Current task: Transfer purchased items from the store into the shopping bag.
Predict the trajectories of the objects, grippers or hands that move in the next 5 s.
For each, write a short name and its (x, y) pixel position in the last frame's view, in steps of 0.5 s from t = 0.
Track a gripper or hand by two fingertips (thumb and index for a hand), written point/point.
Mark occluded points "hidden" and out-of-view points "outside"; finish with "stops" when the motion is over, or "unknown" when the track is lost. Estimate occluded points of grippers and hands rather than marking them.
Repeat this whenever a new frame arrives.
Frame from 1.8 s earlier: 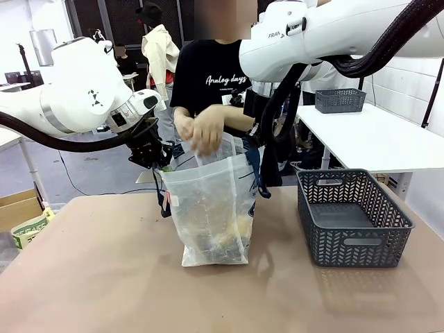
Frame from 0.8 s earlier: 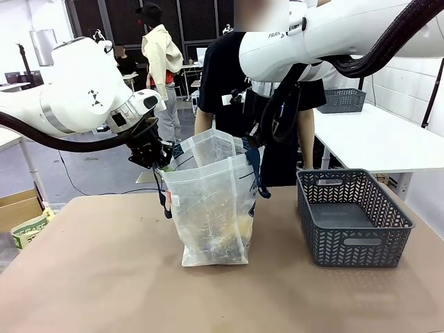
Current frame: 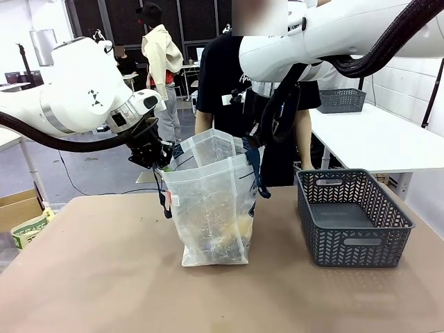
translucent shopping bag with blue handles: (212, 198) (212, 198) (212, 198) (212, 197) (211, 197) (210, 198) (209, 198) (210, 202) (210, 205) stops
dark gray plastic basket: (351, 219) (351, 218) (345, 205) (332, 158) (344, 132) (373, 124) (394, 128) stops
hand on the left: outside outside outside (273, 153)/(276, 164) (322, 125)/(328, 133) (361, 120)/(368, 126) (388, 121)/(395, 128) (344, 145)/(348, 151) (304, 170)/(304, 174) (285, 190)/(281, 195) (285, 190)/(281, 195)
hand on the right: (303, 179)/(310, 185) (323, 166)/(327, 178) (313, 162)/(326, 171) (300, 129)/(308, 139) (309, 114)/(314, 124) (336, 119)/(340, 131) (355, 125)/(361, 135) outside outside outside outside
robot's left gripper: (169, 175)/(169, 175) (169, 175)/(169, 175) (169, 175)/(169, 175) (172, 172)/(172, 172) (176, 170)/(175, 170) (181, 169)/(180, 169) (184, 167)/(184, 167) (192, 162)/(192, 163) (198, 164)/(198, 165) (203, 164)/(203, 164) (205, 164)/(204, 164)
robot's right gripper: (257, 159)/(257, 159) (257, 159)/(257, 159) (257, 159)/(257, 159) (250, 159)/(249, 159) (232, 160)/(232, 160) (231, 157)/(231, 157) (224, 157)/(223, 157) (211, 157)/(210, 157) (210, 157)/(210, 157) (209, 159)/(208, 159) (206, 161)/(206, 161)

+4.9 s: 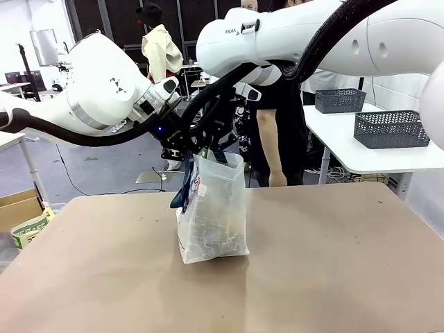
dark gray plastic basket: (340, 101) (340, 101) (341, 102) (347, 109) (357, 115) (366, 116) (369, 116) stops
hand on the left: (284, 191)/(280, 196) (288, 187)/(284, 192) (287, 186)/(284, 190) (284, 186)/(281, 190) (287, 185)/(284, 190) (284, 185)/(281, 190) (283, 186)/(279, 191) (279, 187)/(275, 192) (272, 187)/(268, 192) (268, 186)/(264, 190) (261, 176)/(259, 182)
second person's hand: outside outside (329, 93)/(333, 99) (334, 100)/(338, 104) (340, 105)/(345, 109) (349, 103)/(355, 107) outside outside outside outside outside
robot's left gripper: (205, 164)/(204, 164) (205, 165)/(205, 165) (206, 165)/(206, 165) (204, 164)/(204, 164) (204, 165)/(203, 165) (210, 157)/(201, 163) (217, 147)/(198, 163) (225, 152)/(203, 171) (225, 160)/(201, 176) (222, 164)/(204, 175) (215, 168)/(209, 171)

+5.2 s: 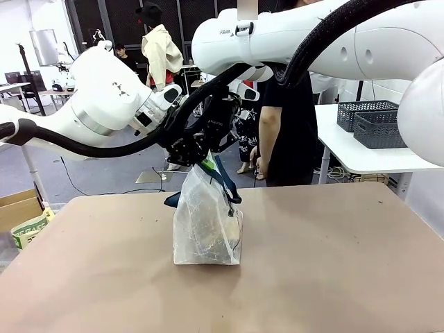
translucent shopping bag with blue handles: (207, 213) (207, 212) (207, 211) (207, 210) (207, 209) (207, 209) (207, 209) (207, 209) (207, 209) (195, 204) (180, 199)
hand on the right: (251, 157)/(251, 163) (250, 157)/(256, 160) (255, 161)/(258, 164) stops
robot's left gripper: (213, 169)/(211, 170) (209, 168)/(208, 168) (210, 168)/(209, 169) (210, 168)/(209, 169) (210, 168)/(209, 169) (210, 168)/(209, 169) (210, 168)/(209, 169) (210, 168)/(209, 169) (210, 168)/(209, 169) (204, 162)/(204, 162) (182, 147)/(181, 147)
robot's right gripper: (209, 164)/(208, 163) (207, 163)/(207, 163) (208, 163)/(207, 163) (225, 155)/(209, 149) (256, 147)/(223, 137) (298, 143)/(264, 146) (305, 137)/(277, 149) (305, 135)/(276, 147) (302, 137)/(274, 148) (285, 143)/(267, 147) (281, 136)/(265, 141)

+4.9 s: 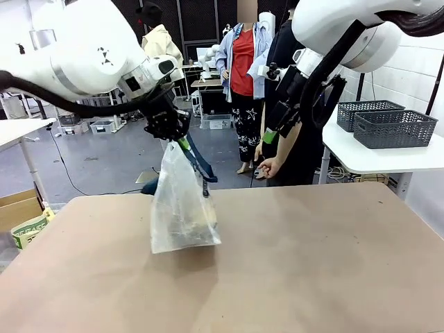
translucent shopping bag with blue handles: (183, 198) (168, 202) (152, 195) (135, 181) (118, 167) (108, 167) (98, 173) (86, 192) (79, 200) (77, 202) (77, 203)
robot's left gripper: (186, 148)/(185, 148) (172, 154)/(171, 154) (164, 152)/(163, 151) (161, 156)/(160, 156) (129, 125)/(128, 125) (104, 127)/(103, 126) (95, 135)/(95, 135) (83, 153)/(82, 152) (74, 158)/(73, 158) (69, 167)/(68, 167) (70, 166)/(69, 166)

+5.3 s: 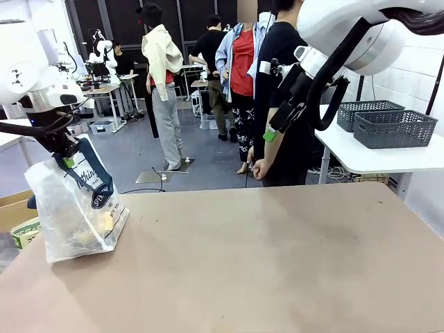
hand on the left: (253, 169)/(255, 176) (253, 169)/(255, 175) (251, 167)/(254, 174) (250, 166)/(253, 174) (249, 166)/(252, 173) (246, 163)/(250, 170) (244, 160)/(249, 168) (243, 155)/(247, 166) stops
robot's left gripper: (70, 166)/(69, 166) (74, 167)/(65, 164) (77, 166)/(57, 159) (75, 156)/(49, 148) (78, 142)/(54, 136) (103, 121)/(93, 117) (119, 129)/(118, 123) stops

